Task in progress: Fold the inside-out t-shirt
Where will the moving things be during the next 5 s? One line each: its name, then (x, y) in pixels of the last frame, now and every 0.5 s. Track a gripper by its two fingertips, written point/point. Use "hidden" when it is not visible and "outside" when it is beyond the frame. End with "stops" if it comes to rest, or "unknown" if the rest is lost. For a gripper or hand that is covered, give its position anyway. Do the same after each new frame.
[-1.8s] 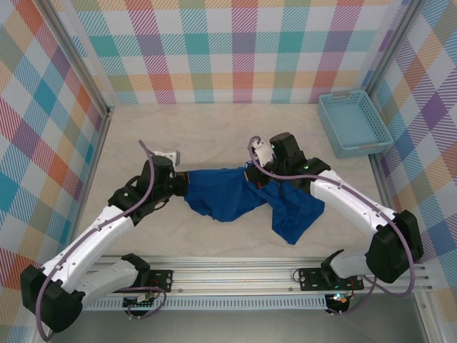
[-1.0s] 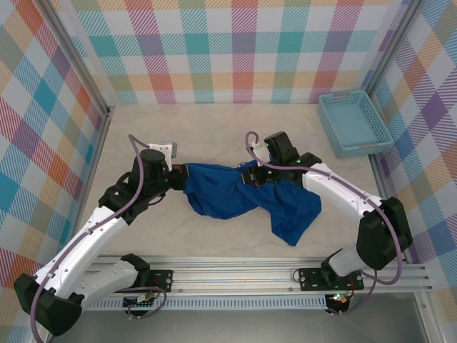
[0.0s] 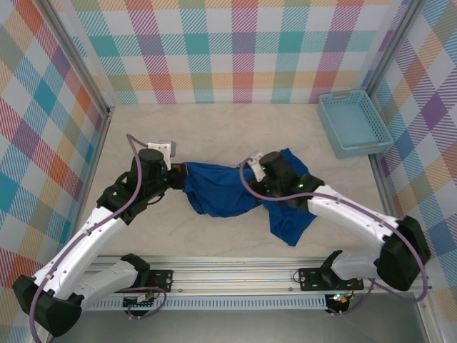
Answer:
blue t-shirt: (258, 192) (257, 193) (257, 194) (256, 194) (256, 194) (239, 153) (227, 147) (211, 164) (198, 177) (208, 160) (244, 114)
robot's left gripper: (183, 167)/(184, 167) (181, 167)/(182, 167) (185, 166)/(185, 166) (184, 165)/(184, 165) (181, 163)/(181, 163) (160, 118)/(160, 118) (160, 114)/(160, 114) (175, 109)/(175, 109) (177, 120)/(177, 120) (167, 112)/(168, 112) (187, 140)/(188, 140)
robot's right gripper: (251, 181)/(251, 181) (257, 184)/(258, 183) (243, 189)/(252, 183) (247, 190)/(262, 184) (271, 187)/(271, 187) (296, 107)/(296, 107) (289, 119)/(292, 118) (272, 124)/(278, 123) (217, 169)/(231, 166) (236, 139)/(236, 139) (274, 142)/(281, 141)

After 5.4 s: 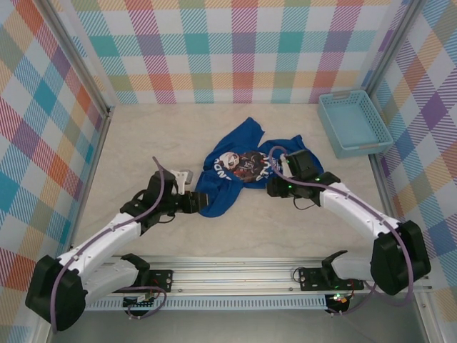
blue t-shirt: (251, 164) (251, 164) (250, 163) (253, 163) (256, 162) (254, 178) (253, 187) stops
robot's left gripper: (198, 199)/(207, 199) (188, 191)/(203, 190) (191, 193)/(203, 191) (198, 194)/(201, 193) (192, 172)/(193, 172) (195, 174)/(196, 174) (200, 187)/(200, 187) (199, 187)/(199, 187) (190, 183)/(191, 183) (189, 179)/(195, 178) (208, 191)/(217, 194)
robot's right gripper: (269, 188)/(280, 187) (235, 182)/(251, 175) (235, 173)/(242, 169) (234, 163)/(234, 163) (256, 141)/(256, 141) (262, 142)/(263, 142) (242, 181)/(251, 176) (220, 202)/(233, 193) (232, 188)/(232, 188) (235, 192)/(235, 192) (234, 191)/(234, 191)

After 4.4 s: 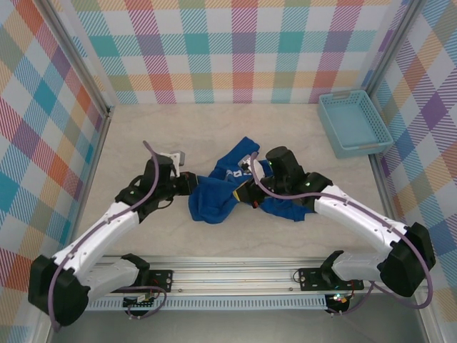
blue t-shirt: (253, 186) (254, 186) (255, 187) (257, 187) (257, 187) (258, 187) (258, 187) (256, 186) (255, 202) stops
robot's left gripper: (192, 178)/(194, 178) (201, 188)/(210, 191) (222, 195)/(229, 199) (229, 193)/(229, 193) (231, 183)/(231, 183) (228, 181)/(228, 181) (227, 181)/(227, 181) (206, 172)/(206, 172) (201, 178)/(210, 180) (222, 190)/(227, 194) (224, 185)/(224, 185)
robot's right gripper: (235, 193)/(235, 193) (234, 191)/(234, 191) (235, 190)/(235, 190) (239, 190)/(239, 190) (255, 173)/(258, 172) (248, 190)/(257, 184) (233, 186)/(249, 187) (246, 179)/(246, 179) (240, 185)/(240, 185) (240, 183)/(240, 183) (250, 180)/(251, 179)

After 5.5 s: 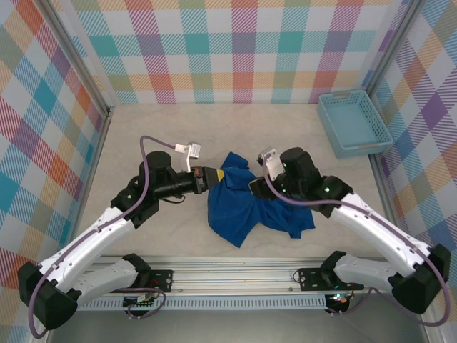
robot's left gripper: (222, 173)/(222, 173) (220, 171)/(220, 171) (219, 170)/(220, 170) (205, 172)/(214, 175) (222, 175)/(233, 180) (233, 178)/(233, 178) (228, 177)/(228, 177) (228, 177)/(228, 177) (219, 178)/(219, 178) (209, 180)/(214, 181) (207, 170)/(224, 176)
robot's right gripper: (251, 184)/(261, 176) (229, 192)/(236, 181) (230, 180)/(230, 180) (234, 158)/(234, 158) (232, 161)/(232, 161) (240, 154)/(242, 153) (246, 180)/(254, 174) (238, 175)/(240, 174) (257, 166)/(257, 166) (250, 168)/(250, 168) (244, 170)/(244, 169)

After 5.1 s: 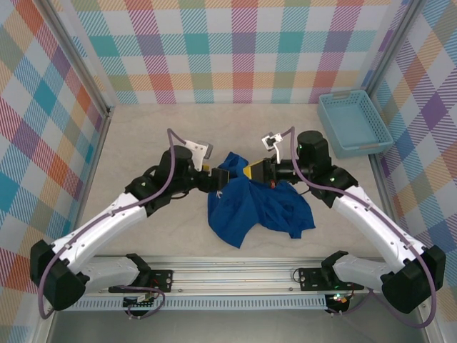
robot's left gripper: (209, 168)/(226, 174) (220, 164)/(226, 165) (214, 162)/(214, 162) (203, 171)/(203, 171) (213, 170)/(213, 170) (213, 171)/(213, 171) (211, 172)/(211, 172) (206, 174)/(206, 174) (199, 171)/(199, 171) (200, 171)/(200, 171) (208, 172)/(208, 172)
robot's right gripper: (244, 171)/(244, 170) (247, 174)/(247, 174) (258, 170)/(258, 170) (260, 175)/(260, 175) (255, 180)/(264, 175) (231, 187)/(250, 175) (264, 168)/(270, 165) (262, 167)/(265, 166) (251, 173)/(257, 171) (237, 187)/(246, 183) (221, 194)/(232, 176)

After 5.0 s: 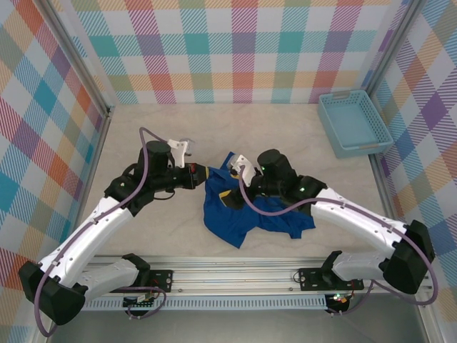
blue t-shirt: (253, 201) (253, 201) (253, 201) (253, 201) (253, 201) (253, 201) (251, 199) (248, 198) (238, 189) (216, 166) (218, 185)
robot's left gripper: (208, 172)/(208, 172) (207, 174)/(207, 174) (206, 170)/(216, 181) (228, 169)/(235, 181) (226, 175)/(230, 183) (230, 179)/(230, 179) (210, 163)/(210, 164) (197, 161)/(197, 161) (169, 151)/(169, 151) (130, 124)/(130, 124) (159, 160)/(159, 160)
robot's right gripper: (221, 195)/(232, 176) (218, 179)/(218, 179) (232, 179)/(232, 179) (232, 181)/(232, 181) (233, 182)/(233, 182) (233, 182)/(233, 182) (259, 166)/(276, 161) (285, 206)/(300, 209) (295, 186)/(295, 186) (319, 147)/(319, 147) (283, 161)/(295, 164)

